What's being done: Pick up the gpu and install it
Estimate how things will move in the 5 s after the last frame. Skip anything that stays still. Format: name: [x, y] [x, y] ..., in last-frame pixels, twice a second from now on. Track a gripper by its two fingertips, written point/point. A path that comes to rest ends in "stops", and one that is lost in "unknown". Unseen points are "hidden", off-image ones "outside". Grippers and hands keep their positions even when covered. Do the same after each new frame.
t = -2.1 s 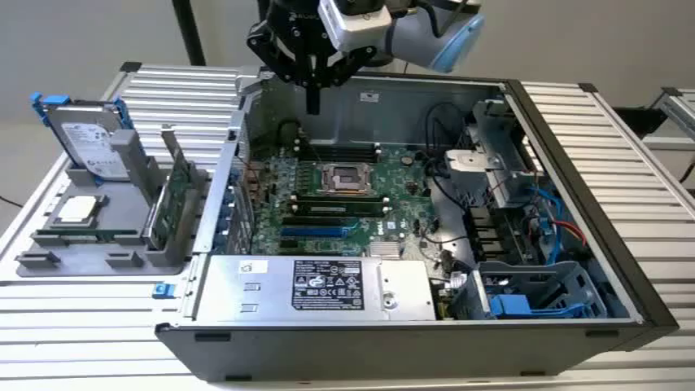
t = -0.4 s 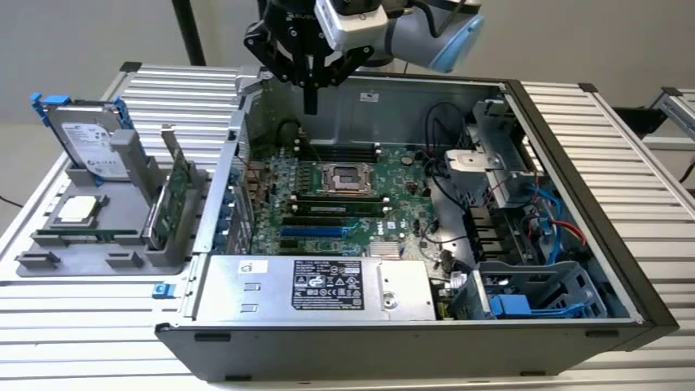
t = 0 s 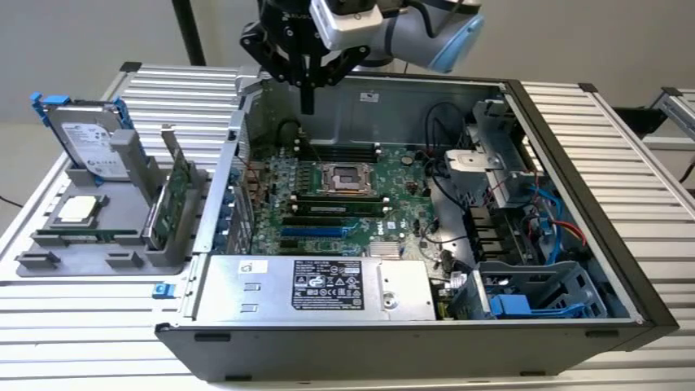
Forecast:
gripper: [308, 111]/[308, 111] [304, 111]/[304, 111] [301, 111]/[301, 111] [297, 111]/[297, 111] [293, 111]/[293, 111] [289, 111]/[289, 111] [284, 111]/[284, 111] [280, 110]/[280, 110] [276, 110]/[276, 110] [272, 110]/[272, 110] [269, 110]/[269, 110]

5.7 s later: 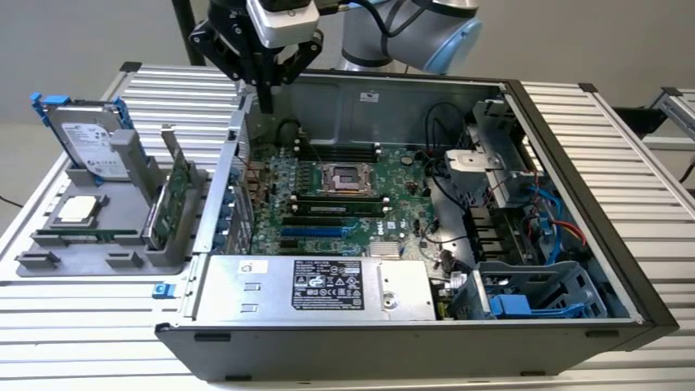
gripper: [268, 110]/[268, 110] [266, 110]/[266, 110] [263, 110]/[263, 110] [259, 110]/[259, 110] [255, 110]/[255, 110] [250, 110]/[250, 110] [245, 110]/[245, 110] [240, 109]/[240, 109] [236, 109]/[236, 109] [231, 109]/[231, 109] [226, 109]/[226, 109]

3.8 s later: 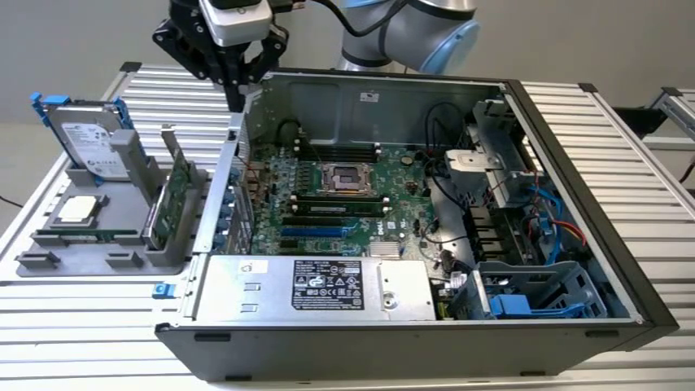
gripper: [238, 109]/[238, 109] [233, 109]/[233, 109] [228, 109]/[228, 109] [223, 109]/[223, 109] [219, 109]/[219, 109] [214, 109]/[214, 109] [209, 109]/[209, 109] [203, 108]/[203, 108] [198, 108]/[198, 108] [192, 108]/[192, 108] [187, 108]/[187, 108]

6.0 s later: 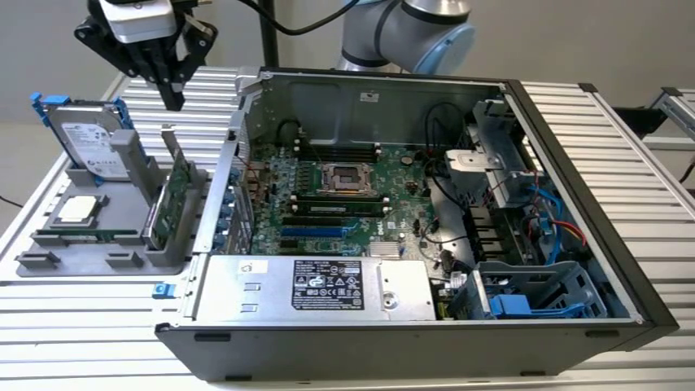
gripper: [176, 108]/[176, 108] [171, 108]/[171, 108] [166, 107]/[166, 107] [161, 107]/[161, 107] [155, 107]/[155, 107] [150, 107]/[150, 107] [145, 107]/[145, 107] [140, 107]/[140, 107] [135, 107]/[135, 107] [130, 107]/[130, 107] [125, 106]/[125, 106]

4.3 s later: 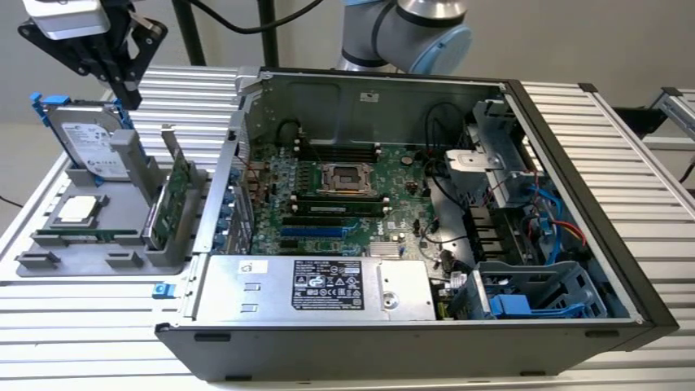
gripper: [132, 107]/[132, 107] [127, 106]/[127, 106] [123, 106]/[123, 106] [122, 106]/[122, 106] [122, 106]/[122, 106] [122, 106]/[122, 106] [122, 107]/[122, 107] [122, 107]/[122, 107] [122, 107]/[122, 107] [122, 107]/[122, 107] [130, 105]/[111, 104]

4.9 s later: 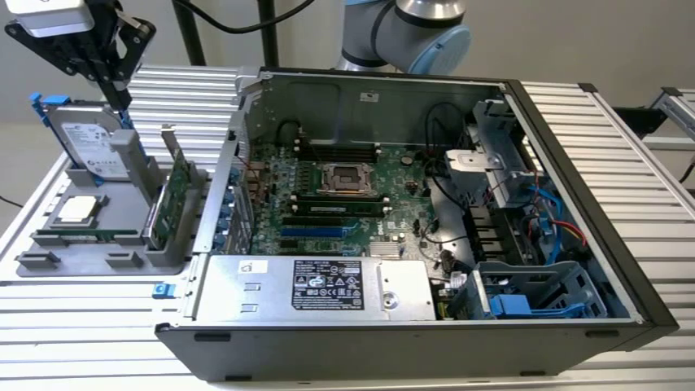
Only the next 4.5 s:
gripper: [122, 107]/[122, 107] [156, 99]/[77, 94] [157, 99]/[77, 94] [157, 100]/[78, 95] [157, 101]/[78, 96] [157, 101]/[78, 97] [157, 101]/[79, 97] [158, 102]/[79, 98] stops

